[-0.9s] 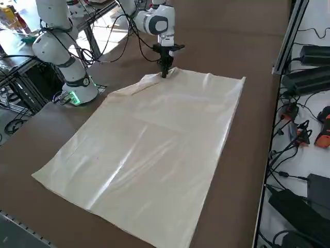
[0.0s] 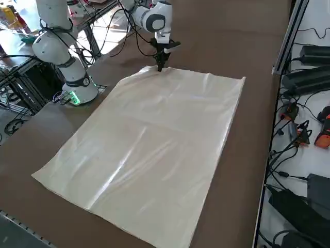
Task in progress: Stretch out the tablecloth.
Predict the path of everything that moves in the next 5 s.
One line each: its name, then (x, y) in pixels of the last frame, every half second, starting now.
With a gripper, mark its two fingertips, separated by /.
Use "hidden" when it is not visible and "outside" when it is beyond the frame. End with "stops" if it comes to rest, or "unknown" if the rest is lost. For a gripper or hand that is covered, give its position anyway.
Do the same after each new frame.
gripper: (161, 70)/(161, 70) (159, 67)/(160, 67) (157, 66)/(165, 62) (163, 59)/(173, 54) (172, 49)/(181, 43) (172, 50)/(179, 44) (177, 41)/(183, 35) (184, 19)/(189, 12) (178, 10)/(184, 2) (169, 17)/(178, 9) (168, 22)/(177, 13)

